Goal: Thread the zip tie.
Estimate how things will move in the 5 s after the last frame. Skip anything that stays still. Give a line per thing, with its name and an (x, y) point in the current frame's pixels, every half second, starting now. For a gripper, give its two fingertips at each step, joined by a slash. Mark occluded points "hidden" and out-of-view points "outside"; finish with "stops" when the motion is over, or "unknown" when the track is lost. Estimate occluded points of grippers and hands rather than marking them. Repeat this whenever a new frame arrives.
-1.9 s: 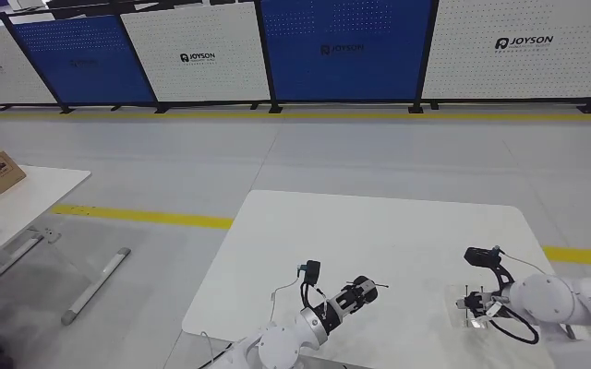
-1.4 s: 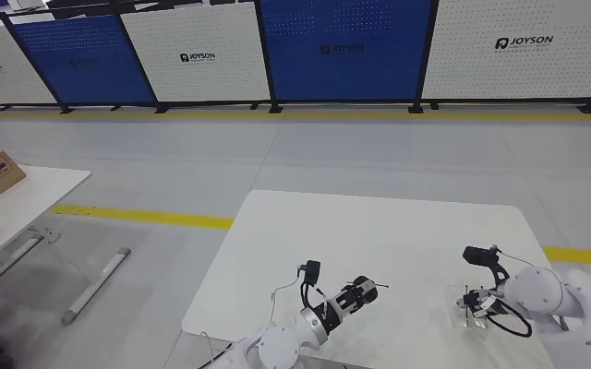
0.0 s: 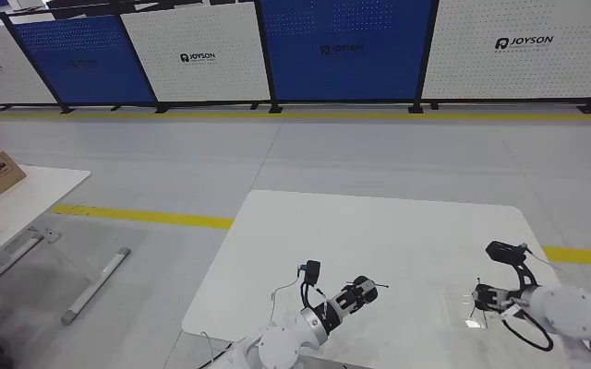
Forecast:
black zip tie: (368, 284) (368, 284) (368, 284) (368, 284) (368, 284) (379, 291) (387, 295) (391, 297) stops
black zip tie: (476, 298) (479, 297) (479, 298) (477, 299) (475, 300) (475, 301) (482, 295) (481, 293) (466, 296) (451, 300) (448, 301)
robot's left gripper: (375, 280)/(375, 279) (375, 280)/(375, 279) (375, 280)/(375, 279) (375, 280)/(375, 279) (375, 280)/(375, 279) (384, 284)/(384, 284) (400, 295)/(400, 295) stops
robot's right gripper: (473, 296)/(473, 296) (475, 302)/(476, 302) (487, 284)/(487, 284) (483, 283)/(483, 283) (470, 294)/(471, 294) (470, 294)/(471, 294) (470, 294)/(471, 294) (459, 291)/(459, 291) (452, 290)/(452, 290) (445, 291)/(445, 291) (445, 293)/(445, 293)

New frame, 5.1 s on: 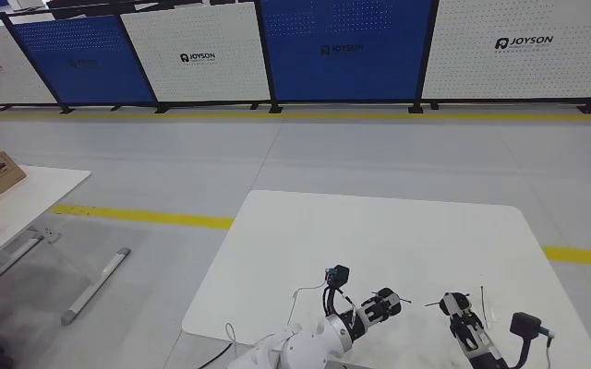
black zip tie: (448, 301) (448, 301) (446, 301) (445, 302) (440, 298) (435, 295) (429, 291) stops
robot's right gripper: (445, 293)/(445, 293) (445, 293)/(445, 293) (444, 292)/(445, 292) (442, 294)/(442, 294) (440, 293)/(440, 293) (435, 291)/(435, 291) (428, 283)/(428, 283) stops

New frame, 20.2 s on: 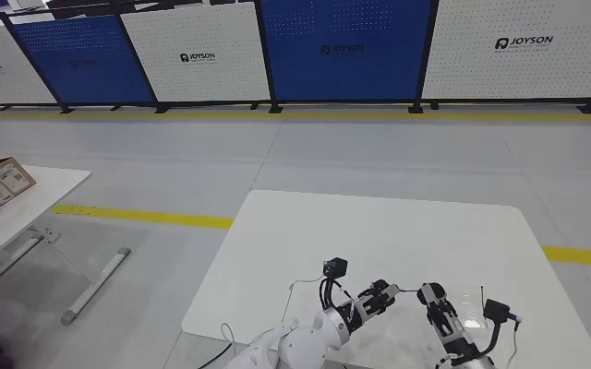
black zip tie: (384, 288) (384, 287) (385, 288) (374, 271) (373, 271) (379, 277) (389, 289) (391, 290) stops
black zip tie: (423, 291) (423, 291) (419, 290) (405, 268) (405, 268) (411, 276) (424, 291) stops
robot's left gripper: (392, 286)/(402, 284) (398, 286)/(398, 286) (399, 287)/(399, 287) (385, 267)/(385, 267) (382, 265)/(382, 265) (385, 269)/(385, 268) (400, 286)/(400, 285) (403, 286)/(403, 285) stops
robot's right gripper: (422, 283)/(422, 283) (422, 283)/(422, 283) (417, 283)/(417, 283) (421, 288)/(437, 292) (411, 294)/(440, 295) (395, 300)/(434, 296) (391, 303)/(431, 296) (394, 298)/(417, 293) (395, 295)/(407, 292) (397, 294)/(409, 291) (405, 292)/(406, 291)

